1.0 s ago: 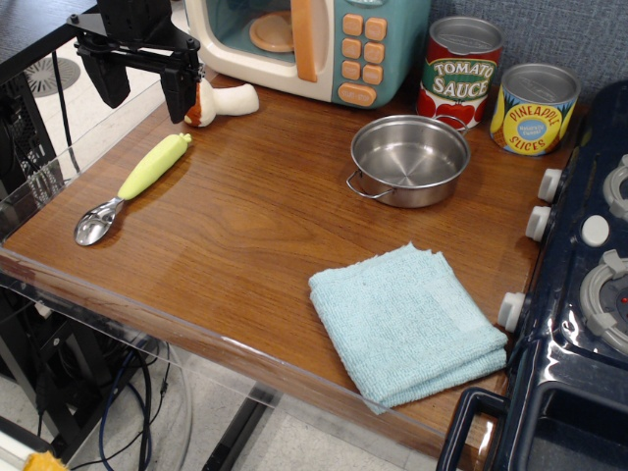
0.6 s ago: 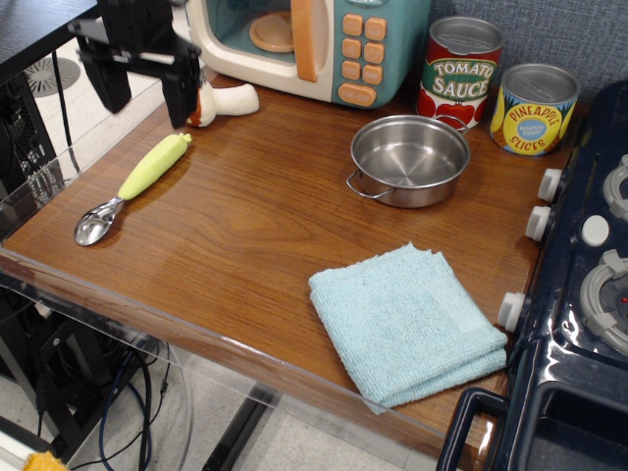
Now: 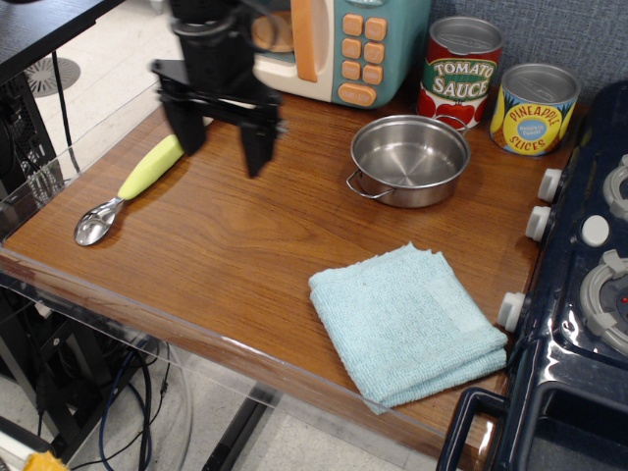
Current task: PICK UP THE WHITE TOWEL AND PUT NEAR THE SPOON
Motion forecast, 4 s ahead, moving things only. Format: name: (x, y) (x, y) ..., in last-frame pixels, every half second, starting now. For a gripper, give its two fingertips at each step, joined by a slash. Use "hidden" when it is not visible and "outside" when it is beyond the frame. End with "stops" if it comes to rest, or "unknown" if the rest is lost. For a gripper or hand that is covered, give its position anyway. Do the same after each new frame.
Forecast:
light blue folded towel: (403, 326) (403, 326) (403, 326) (401, 324) (397, 321) (303, 264) (220, 234) (180, 227) (182, 228)
black robot gripper: (191, 153)/(254, 177) (293, 202)/(354, 238) (336, 252)/(389, 301) (352, 279)/(399, 330) (349, 288)/(392, 338) (254, 244)/(300, 280) (169, 217)/(219, 248) (127, 212)/(181, 240) (155, 177)/(213, 198)

